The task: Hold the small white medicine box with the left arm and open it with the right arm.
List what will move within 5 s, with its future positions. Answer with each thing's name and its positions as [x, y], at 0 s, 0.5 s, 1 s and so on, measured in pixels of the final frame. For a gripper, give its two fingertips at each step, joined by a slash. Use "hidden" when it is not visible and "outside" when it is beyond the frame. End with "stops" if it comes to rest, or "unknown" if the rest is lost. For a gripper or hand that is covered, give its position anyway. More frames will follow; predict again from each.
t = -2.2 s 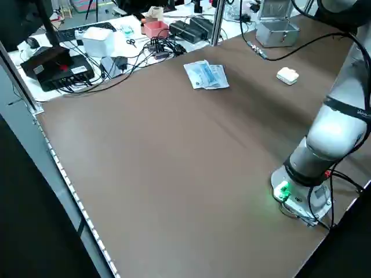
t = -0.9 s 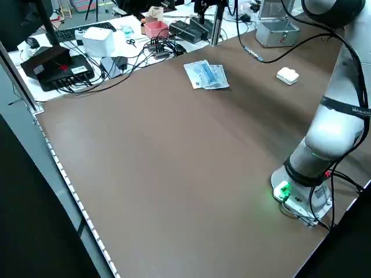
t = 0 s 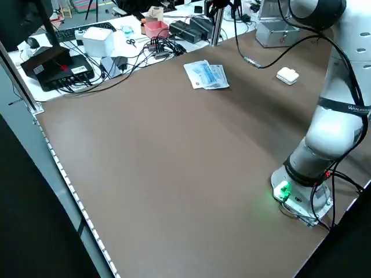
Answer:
left gripper: [214, 25]/[240, 19] [216, 36]/[239, 30] [218, 46]/[238, 42] [231, 55]/[249, 48] [244, 64]/[259, 55] [257, 69]/[271, 59] [269, 73]/[282, 62] [278, 77]/[289, 66] [282, 80]/[293, 69] [284, 81]/[293, 70] [285, 81]/[293, 71]
right gripper: outside outside outside outside [299, 36]/[313, 39] [297, 43]/[311, 47] [295, 52]/[308, 56] [293, 60]/[305, 63] [291, 65]/[302, 69] [291, 68]/[301, 72] [291, 70]/[299, 74]

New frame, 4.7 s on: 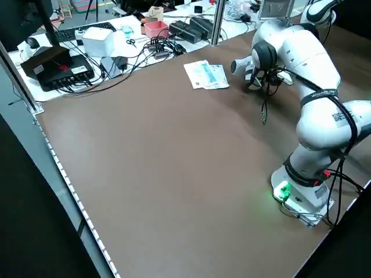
left gripper: [285, 81]/[293, 71] [285, 81]/[293, 71] [285, 81]/[292, 71] [285, 81]/[292, 71] [285, 81]/[292, 71] [284, 81]/[292, 71] [282, 81]/[291, 70] [279, 81]/[290, 69] [267, 76]/[276, 64] [250, 68]/[254, 58] [233, 61]/[233, 53]
right gripper: [290, 69]/[300, 74] [291, 71]/[299, 75] [292, 73]/[298, 77] [293, 74]/[298, 78] [293, 74]/[298, 77] [292, 73]/[297, 76] [291, 72]/[295, 74] [290, 70]/[294, 72] [288, 73]/[291, 75] [285, 77]/[289, 79] [283, 82]/[286, 83]

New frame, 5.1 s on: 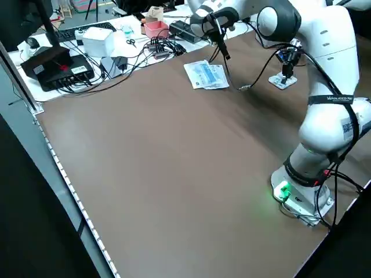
left gripper: [229, 59]/[227, 51] [222, 51]/[226, 45] [215, 43]/[225, 40] [209, 37]/[224, 35] [205, 34]/[222, 32] [200, 31]/[220, 29] [199, 28]/[220, 25] [201, 26]/[220, 22] [201, 22]/[220, 18] [198, 16]/[218, 11] [194, 13]/[214, 8]
right gripper: [282, 83]/[285, 84] [281, 81]/[284, 82] [280, 79]/[283, 81] [280, 73]/[283, 75] [282, 59]/[285, 60] [283, 44]/[286, 46] outside outside outside outside outside

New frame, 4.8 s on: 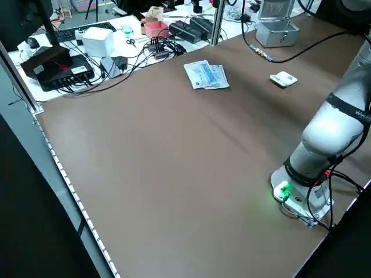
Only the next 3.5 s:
left gripper: [197, 12]/[217, 8] [191, 14]/[211, 9] [190, 15]/[209, 9] [195, 11]/[215, 6] [199, 9]/[219, 5] [201, 9]/[221, 5] [203, 9]/[222, 5] [205, 9]/[224, 5]

